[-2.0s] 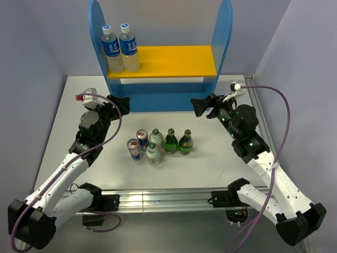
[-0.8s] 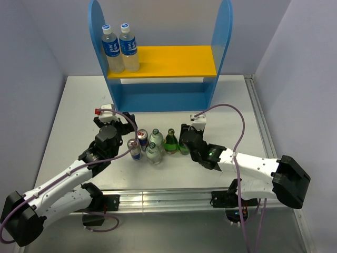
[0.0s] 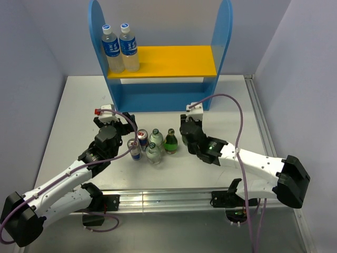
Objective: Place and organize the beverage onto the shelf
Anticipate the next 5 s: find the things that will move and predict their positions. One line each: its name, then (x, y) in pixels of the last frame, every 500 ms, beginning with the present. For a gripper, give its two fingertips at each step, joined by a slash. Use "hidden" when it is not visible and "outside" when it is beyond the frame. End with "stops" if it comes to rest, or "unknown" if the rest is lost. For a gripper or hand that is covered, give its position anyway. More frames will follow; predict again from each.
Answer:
green glass bottle: (189, 134) (185, 90) (191, 53) (200, 51) stops
green glass bottle: (171, 142) (171, 142) (171, 142) (171, 142) (171, 142) (171, 142) (171, 142) (171, 142) (170, 134) (170, 118) (172, 54)
robot's right gripper: (184, 120)/(192, 119) (181, 67)/(190, 67) (189, 29)/(198, 30) (202, 34)/(209, 35) (195, 35)/(215, 38) (197, 42)/(218, 46) (171, 113)/(191, 110) (164, 129)/(181, 126) (168, 126)/(174, 126) (164, 103)/(170, 102) (171, 27)/(178, 28)

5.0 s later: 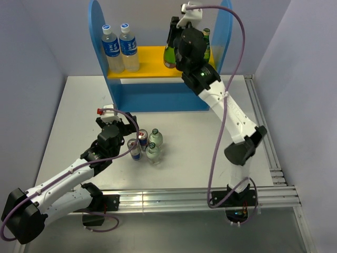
green glass bottle: (172, 49) (182, 51) stops
small clear glass bottle: (153, 154) (153, 154) (153, 154) (153, 154) (153, 154) (152, 155) (146, 158) (146, 158) (145, 157) (151, 158) (173, 141)
robot's right gripper: (171, 25)/(178, 25) (179, 28)/(186, 28) (180, 28)/(189, 29) (175, 39)/(196, 40) (168, 74)/(189, 73) (153, 142)/(170, 134) (144, 146)/(161, 138) (136, 154)/(152, 144) (140, 148)/(145, 145) (145, 148)/(150, 145) (168, 132)/(174, 131)

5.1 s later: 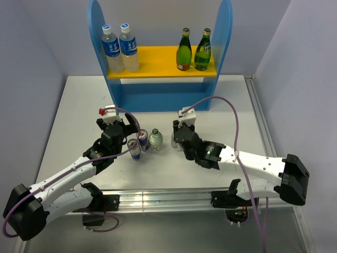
small clear glass bottle: (177, 137) hidden hidden hidden hidden hidden (192, 94) stops
small clear glass bottle: (156, 140) (156, 140) (156, 140) (156, 140) (156, 140) (156, 140) (156, 140) (156, 139) (158, 137) (165, 129) hidden
robot's right gripper: (175, 126)/(181, 125) (189, 98)/(195, 98) (191, 86)/(197, 87) (194, 83)/(199, 84) (187, 81)/(203, 86) (181, 92)/(199, 96) (154, 122)/(171, 120) (151, 130)/(164, 127) (153, 126)/(159, 125) (169, 106)/(174, 106) (175, 86)/(181, 86)

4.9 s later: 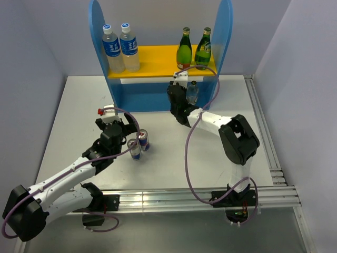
blue and silver can: (143, 140) (143, 140) (143, 140) (143, 140) (143, 140) (143, 140) (144, 137) (150, 117) (150, 94) (148, 92) (150, 99)
blue and silver can: (135, 149) (135, 149) (135, 149) (135, 149) (135, 149) (134, 149) (129, 149) (128, 150) (128, 148) hidden hidden
robot's left gripper: (114, 121)/(133, 117) (115, 121)/(133, 118) (115, 122)/(133, 118) (113, 124)/(131, 119) (113, 127)/(132, 122) (112, 126)/(131, 122) (112, 126)/(130, 121) (118, 135)/(137, 131) (121, 145)/(139, 141) (123, 145)/(141, 141) (125, 144)/(142, 139)
robot's right gripper: (174, 89)/(180, 89) (176, 84)/(181, 84) (171, 84)/(187, 86) (155, 104)/(174, 102) (147, 144)/(164, 136) (141, 149)/(156, 140) (138, 137)/(147, 132) (146, 116)/(156, 113) (143, 91)/(153, 89) (144, 89)/(154, 87) (149, 102)/(159, 100)

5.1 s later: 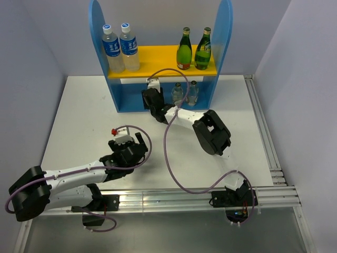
blue and silver can: (150, 101) (149, 103) (150, 104) (151, 104) (151, 104) hidden hidden hidden hidden hidden (156, 94)
robot's left gripper: (125, 144)/(142, 139) (124, 145)/(142, 140) (124, 145)/(142, 140) (126, 138)/(136, 135) (124, 128)/(135, 124) (123, 107)/(133, 104) (119, 97)/(128, 93) (124, 91)/(132, 87) (121, 90)/(136, 83) (118, 92)/(133, 86) (119, 91)/(134, 85)
robot's right gripper: (148, 101)/(157, 99) (141, 100)/(156, 98) (145, 100)/(159, 99) (146, 100)/(160, 99) (147, 98)/(161, 96) (145, 95)/(159, 94) (147, 93)/(161, 93) (151, 89)/(165, 91) (151, 88)/(167, 89) (150, 88)/(166, 89) (149, 82)/(165, 84)

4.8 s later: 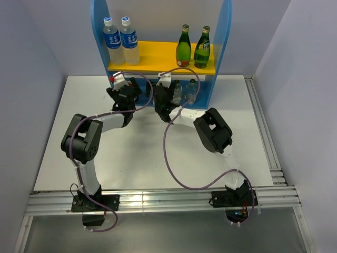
blue and silver can: (156, 94) hidden (156, 94) (156, 94) (155, 94) (152, 93) (148, 92) stops
robot's left gripper: (118, 91)/(134, 84) (119, 93)/(134, 87) (121, 93)/(137, 88) (136, 98)/(152, 97) (148, 97)/(163, 98) (153, 94)/(166, 94) (145, 90)/(154, 89) (137, 91)/(153, 90) (139, 96)/(154, 95) (133, 100)/(151, 99) (120, 86)/(141, 83)
robot's right gripper: (150, 87)/(166, 88) (147, 83)/(163, 85) (147, 91)/(164, 92) (168, 90)/(186, 94) (185, 103)/(203, 108) (188, 105)/(206, 110) (188, 104)/(206, 110) (188, 105)/(205, 111) (188, 106)/(205, 112) (189, 98)/(207, 105) (195, 91)/(214, 98)

